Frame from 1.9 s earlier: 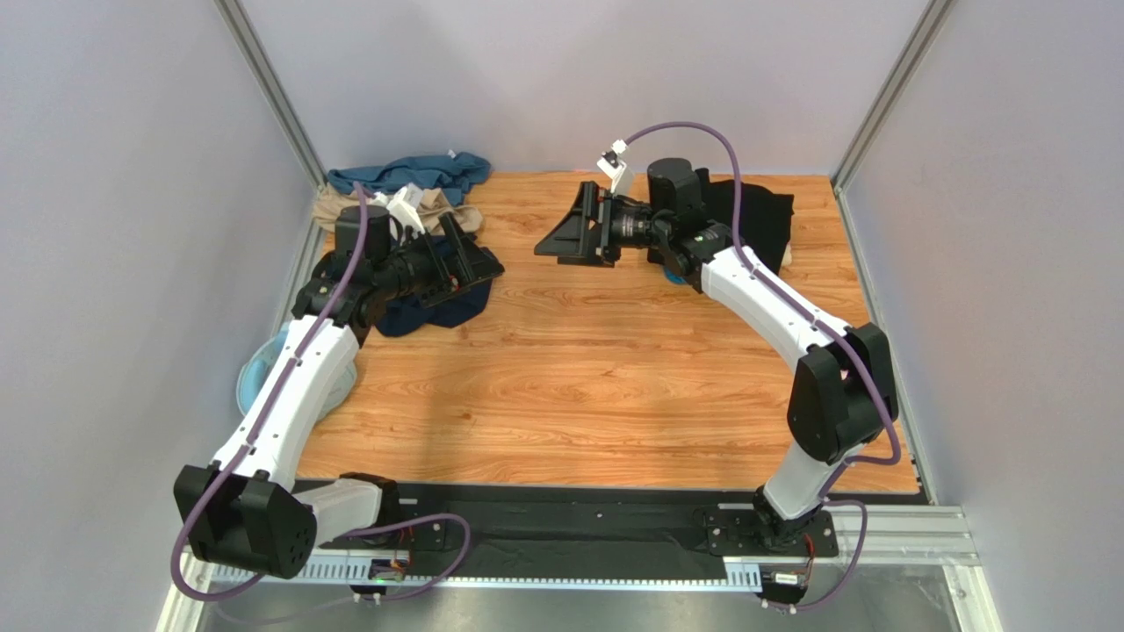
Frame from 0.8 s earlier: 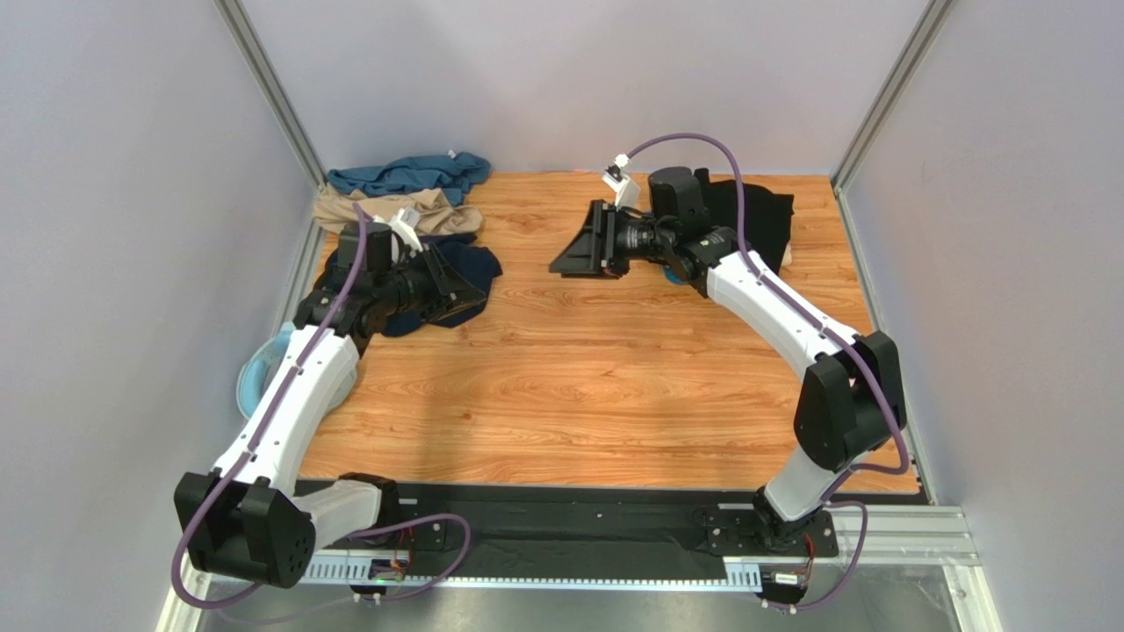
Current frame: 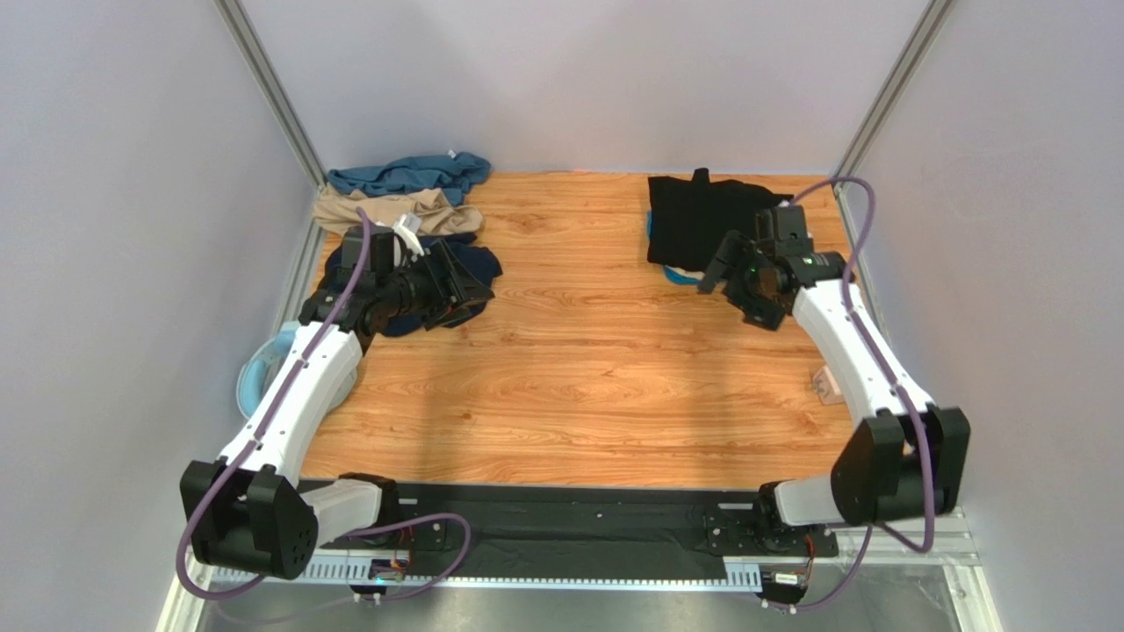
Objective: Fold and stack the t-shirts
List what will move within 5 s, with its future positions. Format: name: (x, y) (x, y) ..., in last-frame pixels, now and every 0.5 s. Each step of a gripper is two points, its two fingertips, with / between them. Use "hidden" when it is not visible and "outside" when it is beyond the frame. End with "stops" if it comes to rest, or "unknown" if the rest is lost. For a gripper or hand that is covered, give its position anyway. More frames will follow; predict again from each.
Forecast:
small pale pink cube: (834, 383) (834, 383) (834, 383) (834, 383) (833, 383) (829, 380) (789, 352) (744, 322) (714, 344) (697, 361) (718, 381)
robot's left gripper: (469, 309)/(491, 293) (486, 319)/(504, 303) (492, 323)/(511, 306) (491, 308)/(510, 293) (491, 313)/(510, 297) stops
robot's right gripper: (697, 291)/(740, 316) (798, 327)/(839, 368) (836, 356)/(871, 400) (830, 361)/(863, 403) (832, 364)/(864, 405) (831, 371)/(848, 392) (797, 345)/(817, 367) (733, 308)/(755, 324) (710, 328)/(736, 339) (681, 359)/(709, 365) (700, 371)/(729, 379)

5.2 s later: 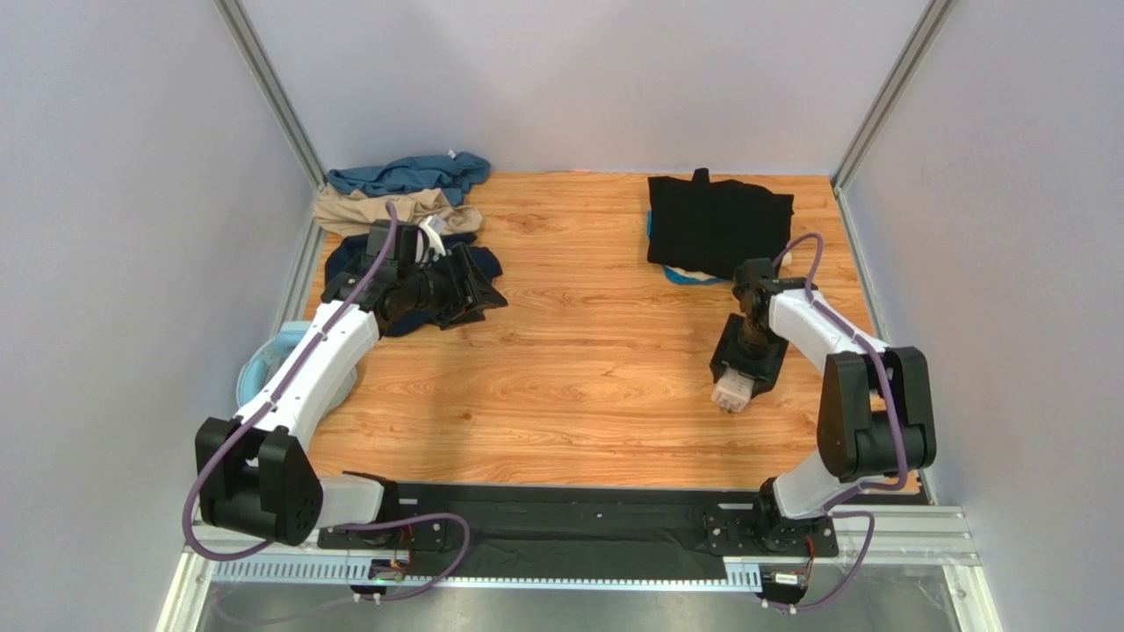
small pale pink cube: (732, 390) (755, 402) (760, 400) (779, 399) stops
robot's left gripper: (486, 315)/(506, 302) (486, 316)/(506, 303) (486, 316)/(506, 303) (485, 316)/(505, 303) (487, 313)/(506, 300) (487, 313)/(506, 299) (455, 303)/(478, 290) (376, 288)/(400, 272) (394, 285)/(416, 272) (407, 308)/(429, 297) (416, 332)/(438, 321)
robot's right gripper: (720, 384)/(748, 394) (746, 393)/(772, 410) (752, 393)/(778, 410) (769, 390)/(796, 410) (770, 370)/(801, 396) (769, 274)/(789, 305) (601, 262)/(627, 278) (599, 295)/(624, 311) (598, 308)/(621, 323) (599, 314)/(622, 330) (597, 300)/(619, 316)

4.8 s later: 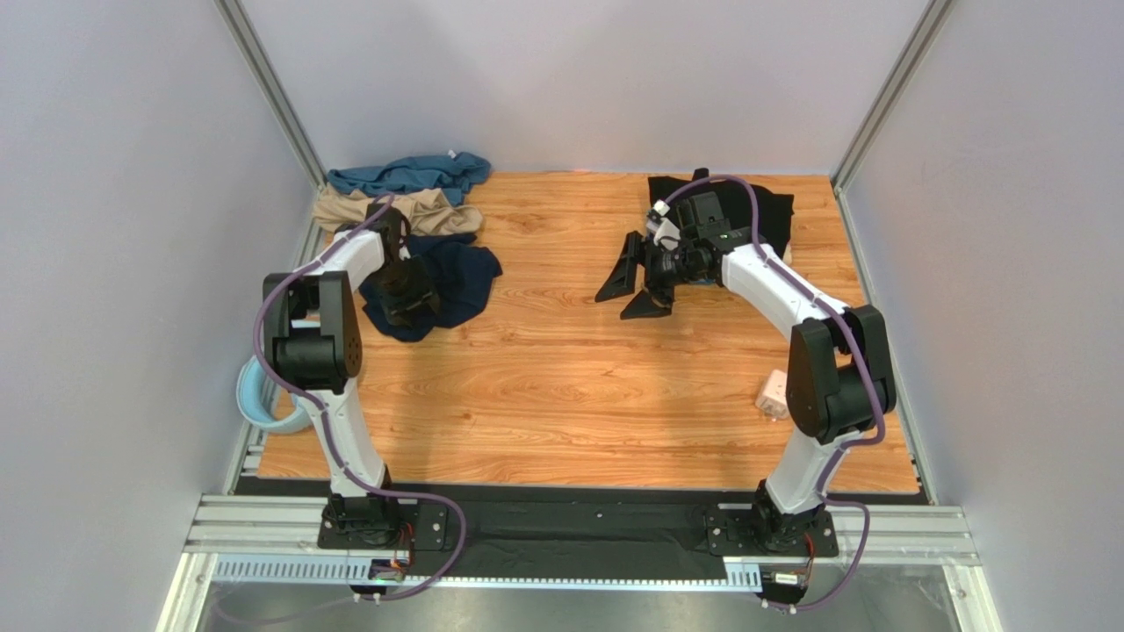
navy blue t-shirt: (416, 283) (417, 278) (424, 252) (448, 257) (514, 306) (562, 376) (560, 390) stops
robot's left gripper: (414, 326)/(438, 314) (432, 329)/(432, 329) (421, 189)/(421, 189) (478, 169)/(478, 169) (471, 121)/(471, 121) (496, 201)/(496, 201) (515, 231)/(515, 231) (486, 299)/(486, 299) (474, 291)/(484, 288) (438, 276)/(457, 271) (420, 296)/(438, 291)
robot's right gripper: (597, 300)/(620, 315) (596, 293)/(619, 309) (601, 260)/(623, 277) (604, 264)/(624, 283) (605, 269)/(627, 289) (610, 271)/(633, 290) (614, 275)/(639, 293) (562, 310)/(592, 316) (555, 324)/(587, 325) (524, 331)/(554, 329) (503, 335)/(533, 330)

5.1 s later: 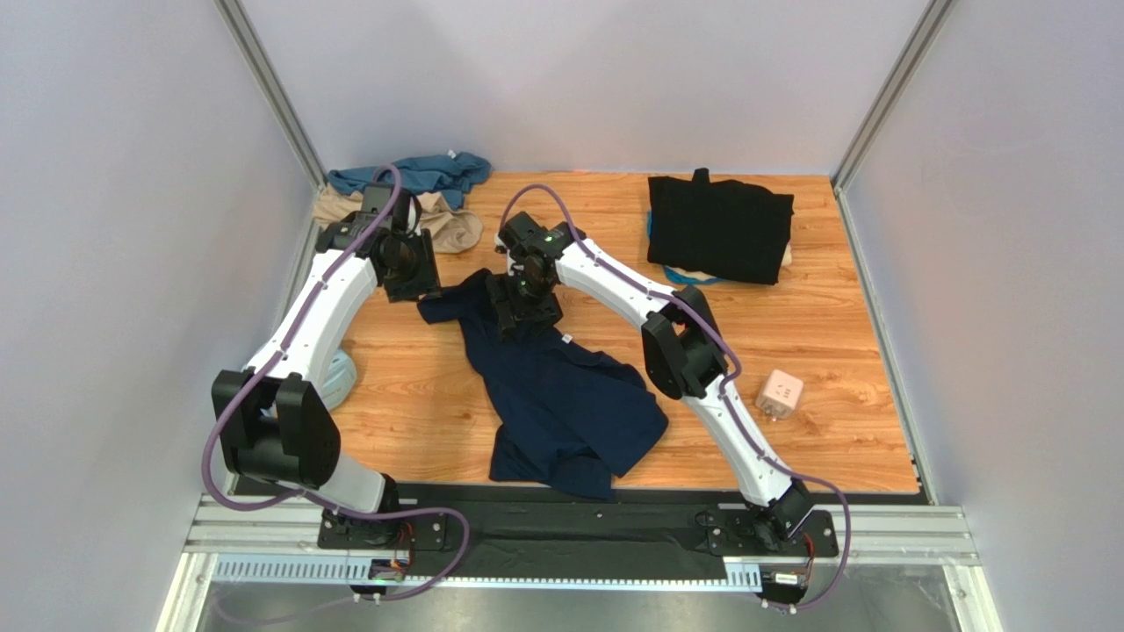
navy blue t-shirt: (557, 393) (557, 393) (562, 380) (599, 304) (604, 308) (606, 310) (606, 311) (611, 309) (606, 309) (605, 232) (589, 232)
robot's left gripper: (420, 297)/(438, 292) (425, 305)/(443, 300) (434, 327)/(452, 322) (465, 363)/(480, 358) (501, 327)/(516, 322) (521, 341)/(535, 337) (524, 369)/(539, 366) (542, 375)/(542, 375) (507, 345)/(507, 345) (384, 191)/(384, 191) (341, 190)/(341, 190)
robot's right gripper: (505, 339)/(535, 334) (525, 334)/(525, 334) (551, 276)/(551, 276) (646, 195)/(646, 195) (648, 236)/(648, 236) (650, 249)/(650, 249) (647, 251)/(647, 251) (654, 248)/(654, 248) (676, 239)/(676, 239) (769, 139)/(769, 139) (777, 132)/(777, 132)

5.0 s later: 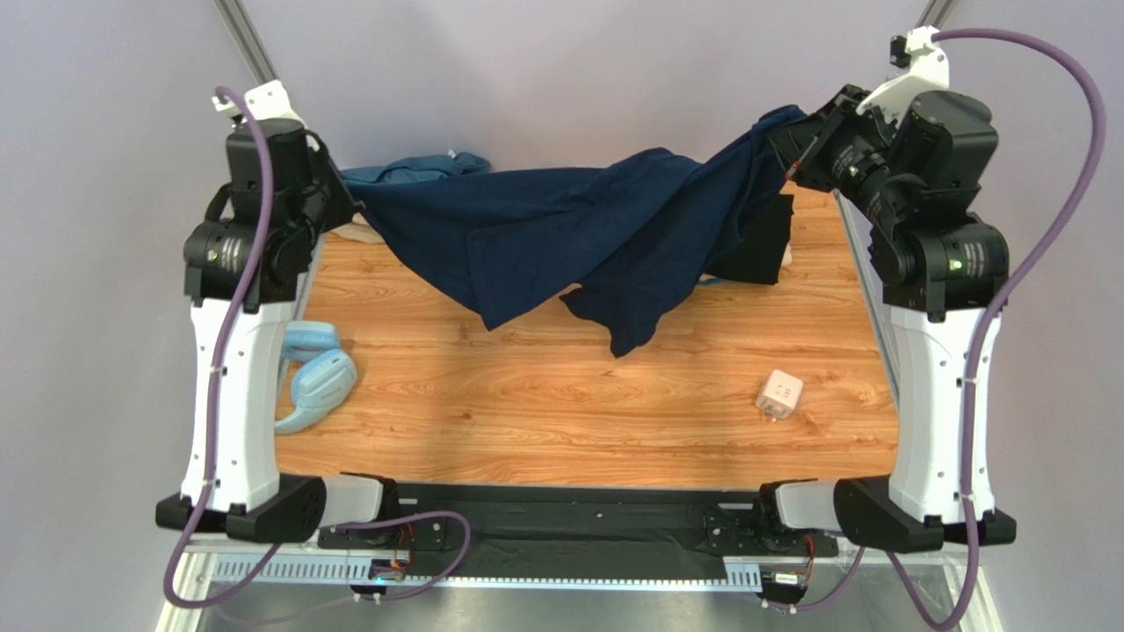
navy blue t-shirt: (588, 232) (586, 329) (589, 370) stops
robot's left gripper: (341, 190)/(341, 190) (404, 275)/(404, 275) (424, 305)/(438, 303) (477, 390)/(491, 390) (499, 351)/(512, 352) (500, 349)/(512, 351) (495, 341)/(507, 343) (498, 351)/(501, 352) (492, 345)/(492, 345) stops
robot's right gripper: (777, 132)/(777, 132) (715, 278)/(715, 278) (702, 321)/(702, 321) (691, 325)/(691, 325) stops

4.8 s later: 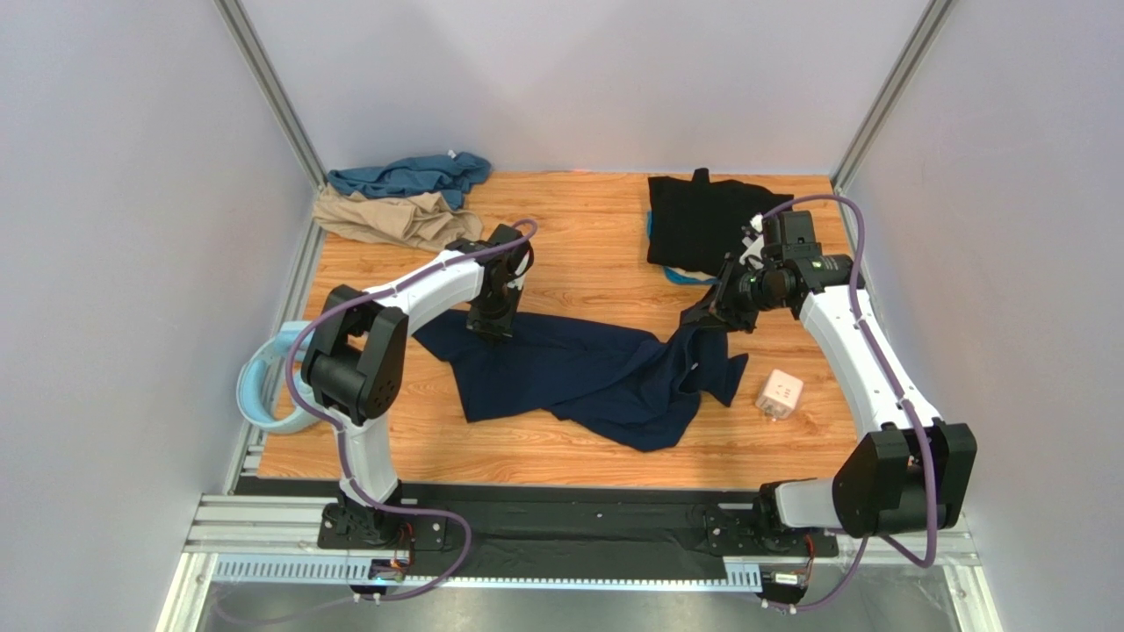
navy blue t-shirt: (585, 370) (581, 363) (573, 326) (557, 275) (532, 226) (540, 258) (555, 265) (583, 210) (564, 313) (562, 350) (561, 371)
robot's left gripper: (495, 344)/(495, 344) (487, 323)/(487, 323) (446, 267)/(446, 267) (383, 164)/(383, 164) (277, 149)/(277, 149) (189, 176)/(189, 176) (319, 153)/(319, 153) (322, 135)/(322, 135) (368, 299)/(368, 299) (358, 339)/(358, 339) (356, 360)/(359, 360)
robot's right gripper: (688, 323)/(688, 323) (688, 321)/(688, 321) (701, 298)/(701, 298) (759, 205)/(759, 205) (787, 146)/(787, 146) (838, 146)/(838, 146) (785, 158)/(785, 158) (766, 143)/(766, 143) (708, 349)/(708, 349) (707, 412)/(707, 412) (706, 430)/(712, 437)

